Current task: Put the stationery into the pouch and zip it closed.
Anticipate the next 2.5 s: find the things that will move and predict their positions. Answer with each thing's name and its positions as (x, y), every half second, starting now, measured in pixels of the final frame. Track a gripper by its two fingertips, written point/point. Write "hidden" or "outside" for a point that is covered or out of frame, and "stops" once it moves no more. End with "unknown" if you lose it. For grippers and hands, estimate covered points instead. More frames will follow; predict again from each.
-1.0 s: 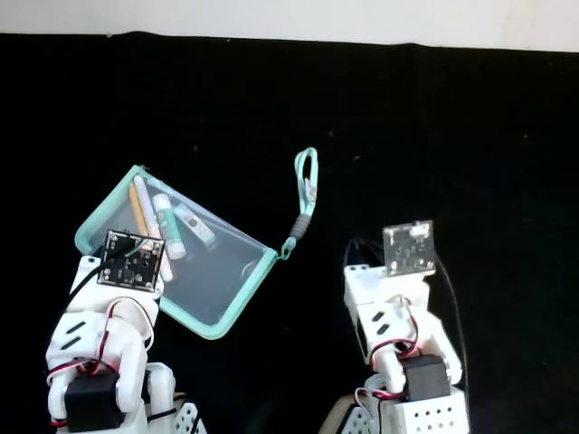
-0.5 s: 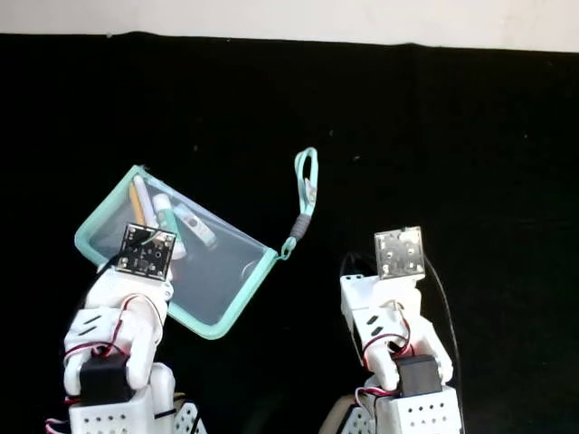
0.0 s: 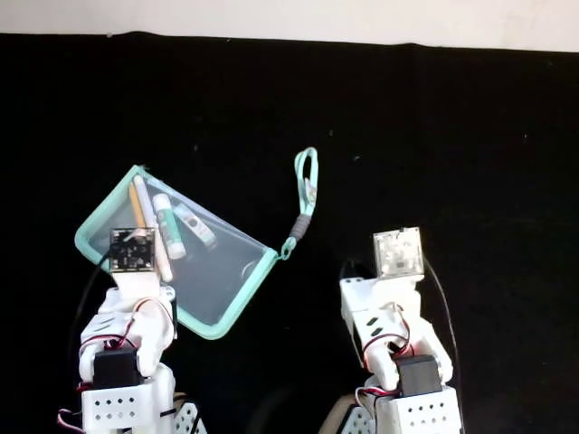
left gripper: (147, 340)/(159, 339) (148, 347)/(160, 345) (149, 354)/(160, 351) stops
right gripper: (364, 335)/(375, 334) (365, 349)/(377, 348) (367, 363)/(378, 362) stops

